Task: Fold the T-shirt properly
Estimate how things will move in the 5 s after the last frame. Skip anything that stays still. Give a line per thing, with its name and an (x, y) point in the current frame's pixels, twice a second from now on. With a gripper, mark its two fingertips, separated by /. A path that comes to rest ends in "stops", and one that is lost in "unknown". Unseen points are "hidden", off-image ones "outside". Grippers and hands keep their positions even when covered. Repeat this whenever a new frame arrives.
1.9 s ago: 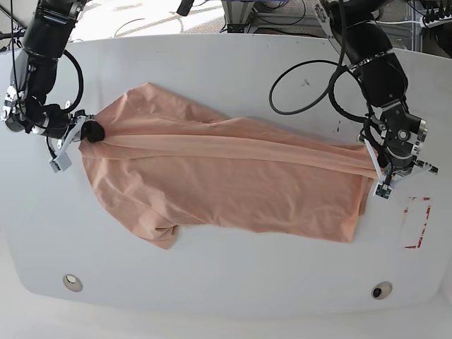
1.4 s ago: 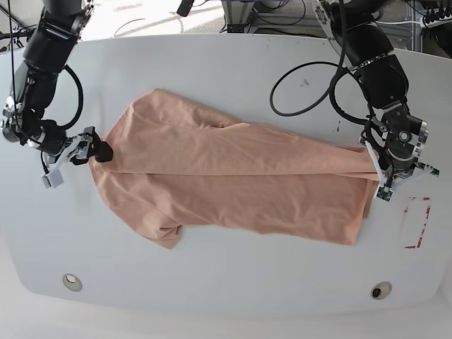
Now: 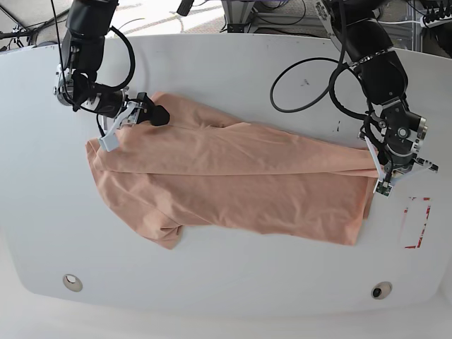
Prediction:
peach T-shirt: (216, 174) (215, 173) (227, 149) (227, 134) (222, 142) (218, 152) (217, 151) (216, 151) (216, 151) (216, 149) (218, 140)
robot's left gripper: (394, 173)/(392, 172) (394, 170)/(393, 169) (396, 132)/(395, 132) (400, 98)/(399, 98) (400, 141)/(399, 141) (386, 162)/(385, 161) (385, 168)/(373, 163) (393, 185)/(368, 173) (389, 168)/(363, 157) (395, 154)/(370, 145) (382, 145)/(375, 142)
robot's right gripper: (163, 125)/(153, 123) (162, 108)/(161, 108) (138, 75)/(138, 76) (130, 39)/(129, 39) (125, 69)/(125, 69) (115, 101)/(115, 101) (109, 105)/(96, 105) (99, 94)/(74, 98) (105, 84)/(81, 86) (105, 87)/(90, 88) (98, 85)/(96, 85)

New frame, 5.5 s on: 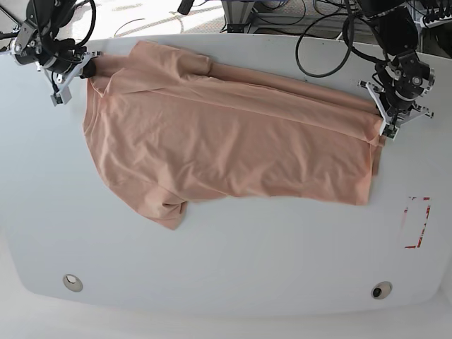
peach T-shirt: (220, 131) (223, 117) (227, 117) stops
robot's left gripper: (388, 120)/(387, 120) (393, 91)/(388, 90) (397, 89)/(379, 85) (397, 89)/(379, 84) (397, 90)/(379, 85) (397, 90)/(378, 85) (397, 90)/(378, 85) (397, 90)/(378, 85) (402, 90)/(384, 85) (401, 90)/(383, 85) (403, 95)/(385, 90)
robot's right gripper: (91, 77)/(90, 77) (83, 77)/(67, 81) (118, 52)/(94, 57) (144, 42)/(124, 47) (149, 45)/(130, 50) (157, 32)/(138, 38) (165, 40)/(152, 44) (162, 51)/(161, 51) (154, 82)/(154, 82) (145, 113)/(144, 114) (126, 123)/(107, 129)

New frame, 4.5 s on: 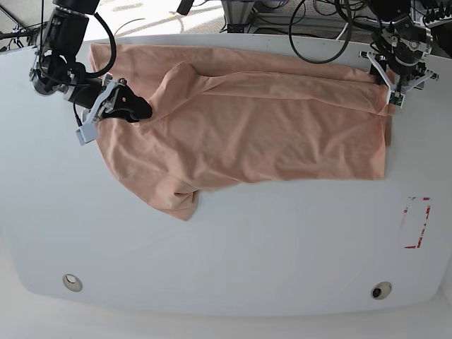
peach T-shirt: (228, 119) (228, 119) (228, 119) (228, 119) (228, 119) (228, 119) (228, 119) (228, 119) (228, 119) (228, 124) (227, 135)
robot's left gripper: (401, 90)/(383, 85) (403, 95)/(385, 90) (406, 117)/(386, 113) (439, 134)/(419, 134) (440, 139)/(420, 138) (432, 147)/(401, 143) (419, 172)/(389, 172) (399, 175)/(371, 176) (373, 178)/(362, 178) (379, 190)/(378, 190) (381, 194)/(380, 193)
robot's right gripper: (145, 113)/(144, 114) (126, 123)/(107, 129) (100, 161)/(76, 166) (115, 168)/(94, 168) (128, 178)/(107, 178) (139, 181)/(128, 181) (134, 180)/(133, 180) (133, 180)/(132, 180) (133, 180)/(132, 180) (122, 183)/(120, 183) (109, 195)/(108, 195)

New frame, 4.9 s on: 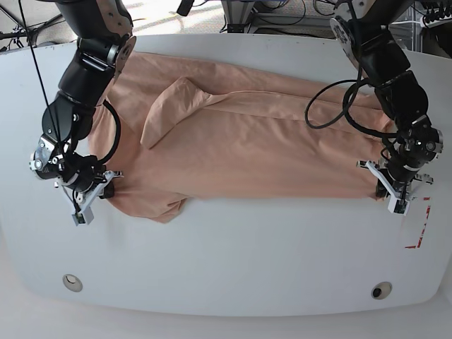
peach T-shirt: (227, 137) (230, 128) (235, 113) (236, 103) (235, 99) stops
robot's left gripper: (381, 198)/(381, 198) (378, 184)/(378, 184) (384, 178)/(383, 178) (391, 154)/(390, 154) (391, 132)/(383, 128) (408, 155)/(383, 142) (404, 145)/(380, 133) (406, 137)/(382, 126) stops
robot's right gripper: (110, 195)/(109, 195) (96, 178)/(95, 178) (107, 137)/(106, 137) (112, 103)/(110, 103) (118, 87)/(101, 91) (109, 109)/(86, 112) (150, 141)/(129, 146) (179, 146)/(159, 152) (171, 152)/(171, 152) (166, 159)/(146, 165) (172, 159)/(152, 163)

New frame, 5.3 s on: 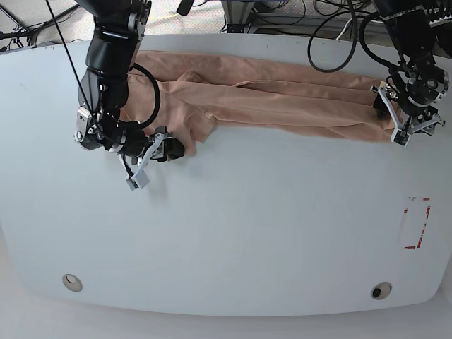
peach T-shirt: (236, 97) (239, 96) (242, 94) (242, 94) (242, 94) (242, 94) (242, 94) (242, 94) (242, 94) (241, 95) (235, 113)
robot's left gripper: (407, 135)/(383, 123) (407, 135)/(383, 123) (405, 127)/(381, 116) stops
robot's right gripper: (181, 158)/(166, 161) (167, 160)/(166, 160) (160, 117)/(159, 117) (136, 103)/(135, 103) (118, 104)/(101, 107) (172, 91)/(158, 98) (157, 73)/(140, 80) (121, 64)/(104, 73) (154, 86)/(138, 95) (156, 99)/(153, 100) (134, 126)/(130, 128)

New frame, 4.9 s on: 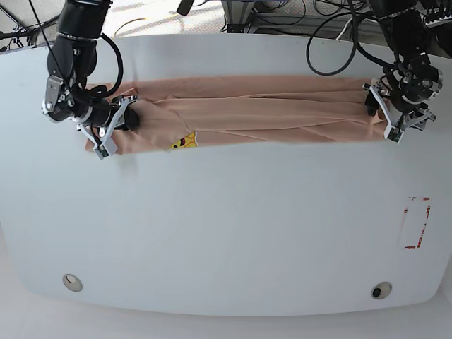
peach T-shirt: (235, 113) (236, 111) (236, 109) (237, 109) (237, 109) (237, 109) (230, 113) (209, 114) (200, 114) (192, 114) (186, 114)
robot's left gripper: (399, 129)/(375, 118) (424, 119)/(400, 115) (407, 98)/(385, 96) (401, 99)/(381, 99) (387, 104)/(371, 103) (367, 104)/(364, 103) (354, 117)/(352, 116) (292, 124)/(290, 122) (253, 122)/(250, 118) (223, 144)/(208, 121) (221, 141)/(208, 115)
robot's right gripper: (136, 125)/(132, 127) (136, 128)/(132, 129) (136, 128)/(132, 129) (136, 128)/(132, 129) (137, 127)/(134, 129) (141, 128)/(137, 129) (141, 127)/(138, 128) (142, 127)/(138, 128) stops

